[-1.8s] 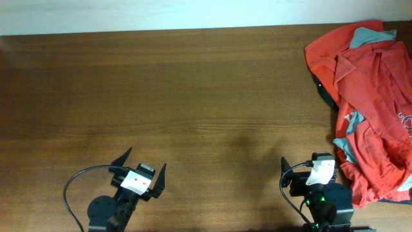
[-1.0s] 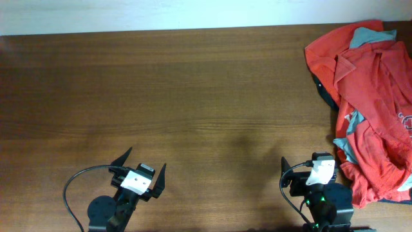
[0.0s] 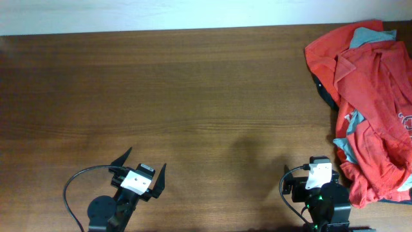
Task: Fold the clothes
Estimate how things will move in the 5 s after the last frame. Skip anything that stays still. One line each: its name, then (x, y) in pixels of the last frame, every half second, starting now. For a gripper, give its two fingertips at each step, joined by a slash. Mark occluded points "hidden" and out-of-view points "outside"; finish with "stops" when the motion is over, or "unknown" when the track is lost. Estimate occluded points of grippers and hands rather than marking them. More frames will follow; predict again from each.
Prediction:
red soccer T-shirt: (379, 113) (379, 113) (379, 113) (379, 113) (379, 113) (375, 110) (368, 103) (346, 97) (307, 110) (283, 117) (283, 117)
robot's left gripper: (131, 148)/(163, 163) (130, 147)/(163, 161) (130, 147)/(162, 160) (126, 133)/(160, 147) (131, 115)/(162, 127) (130, 110)/(162, 122) (131, 110)/(161, 122) (131, 104)/(160, 115) (131, 104)/(163, 116) (158, 110)/(184, 124) (162, 139)/(186, 147)
robot's right gripper: (286, 167)/(319, 165) (288, 156)/(321, 155) (290, 154)/(323, 153) (292, 142)/(327, 141) (354, 127)/(387, 148) (406, 146)/outside (403, 146)/(403, 147) (273, 85)/(273, 85) (224, 93)/(239, 87) (310, 92)/(331, 94) (319, 96)/(340, 100)

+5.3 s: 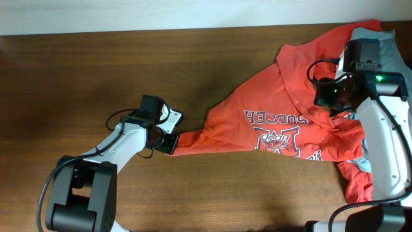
red soccer T-shirt: (283, 117) (263, 112) (206, 100) (194, 98) (194, 98) (194, 98) (187, 99) (176, 101) (174, 101) stops
robot's left gripper: (173, 144)/(175, 145) (135, 98)/(136, 98) (109, 103)/(135, 92) (186, 138)/(213, 140) (206, 161)/(231, 166) (202, 164)/(224, 167) (190, 173)/(190, 173) (136, 135)/(136, 135) (136, 131)/(136, 131) (141, 132)/(141, 132) (141, 133)/(141, 133)
robot's right gripper: (319, 96)/(340, 100) (319, 96)/(340, 100) (319, 96)/(340, 100) (319, 96)/(340, 100) (319, 97)/(340, 101) (318, 97)/(340, 101) (318, 97)/(339, 101) (281, 78)/(302, 78) (231, 63)/(249, 60) (233, 62)/(250, 63) (235, 66)/(252, 68)

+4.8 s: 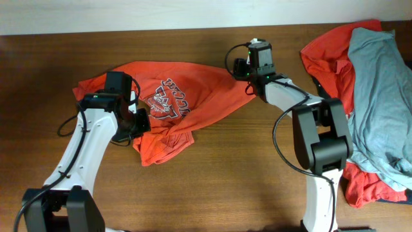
red soccer T-shirt: (173, 101) (173, 101) (177, 99) (197, 90) (218, 81) (220, 70) (217, 58) (216, 76) (236, 95) (249, 107) (250, 108)
robot's left gripper: (141, 132)/(141, 132) (141, 133)/(141, 133) (141, 133)/(141, 133) (139, 123)/(139, 123) (111, 75)/(111, 75) (94, 44)/(94, 44) (116, 6)/(116, 6) (127, 76)/(127, 76) (154, 125)/(154, 125) (154, 140)/(178, 138) (185, 172)/(204, 172)
robot's right gripper: (235, 63)/(252, 65) (235, 65)/(250, 67) (244, 67)/(245, 67) (279, 60)/(279, 60) (357, 39)/(357, 39) (365, 36)/(365, 36) (345, 13)/(345, 13) (353, 65)/(353, 65) (359, 99)/(359, 99) (380, 102)/(380, 102) (380, 101)/(380, 101)

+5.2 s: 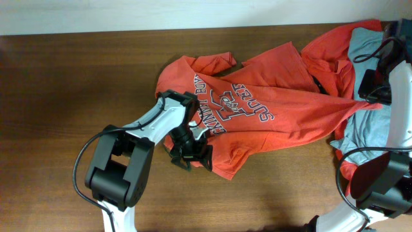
red soccer T-shirt: (251, 108) (251, 107) (248, 101) (230, 87) (211, 80) (213, 59) (217, 50) (225, 86) (230, 94) (230, 99) (229, 93)
robot's left gripper: (191, 170)/(211, 170) (202, 163)/(202, 163) (184, 131)/(184, 131) (98, 61)/(98, 61) (44, 50)/(45, 50) (94, 3)/(95, 3) (97, 50)/(97, 50) (148, 133)/(149, 133) (142, 154)/(142, 154) (137, 156)/(137, 156) (140, 102)/(140, 102)
robot's right gripper: (380, 101)/(380, 101) (379, 100)/(379, 100) (372, 97)/(373, 97) (395, 78)/(395, 78) outside (354, 27)/(354, 27) (374, 56)/(375, 57) (343, 123)/(343, 123) (343, 135)/(343, 135) (338, 141)/(339, 141) (337, 99)/(337, 99)

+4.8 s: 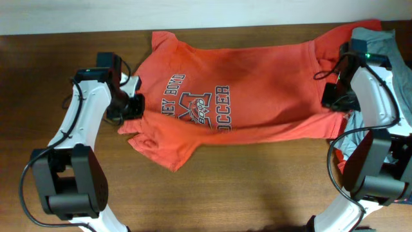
red soccer T-shirt: (229, 97) (229, 86) (229, 86) (229, 86) (229, 86) (229, 85) (229, 84) (229, 84) (229, 84) (221, 88) (207, 95)
robot's left gripper: (140, 118)/(140, 118) (140, 92)/(141, 92) (133, 104)/(148, 101) (144, 123)/(159, 122) (143, 128)/(154, 127) (167, 106)/(167, 106) (164, 76)/(167, 75) (143, 99)/(151, 99) (137, 107)/(150, 106) (135, 120)/(141, 120) (116, 137)/(123, 136)
robot's right gripper: (337, 109)/(337, 109) (338, 85)/(339, 85) (328, 89)/(341, 92) (321, 102)/(333, 105) (321, 102)/(333, 105) (321, 102)/(333, 105) (321, 102)/(333, 105) (321, 102)/(333, 105) (320, 102)/(332, 105) (318, 104)/(330, 107) (308, 106)/(321, 110)

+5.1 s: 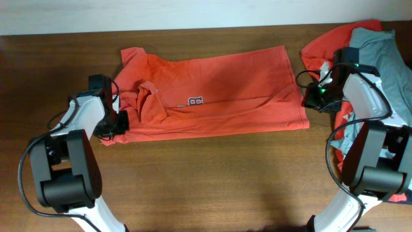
red soccer T-shirt: (204, 96) (204, 96) (204, 106) (202, 113) stops
robot's left gripper: (116, 137)/(123, 136) (116, 137)/(123, 136) (113, 147)/(120, 146) (113, 151)/(114, 151) (111, 136)/(129, 132) (109, 95)/(136, 90) (115, 70)/(137, 67) (125, 67)/(136, 66) (115, 68)/(132, 65) (134, 63)/(134, 63) (135, 64)/(135, 64)
robot's right gripper: (302, 104)/(314, 107) (293, 120)/(303, 123) (304, 140)/(314, 143) (305, 147)/(313, 150) (317, 95)/(336, 100) (312, 88)/(332, 93) (309, 87)/(328, 92) (309, 88)/(328, 92) (309, 88)/(328, 93) (310, 88)/(327, 92) (305, 78)/(323, 81)

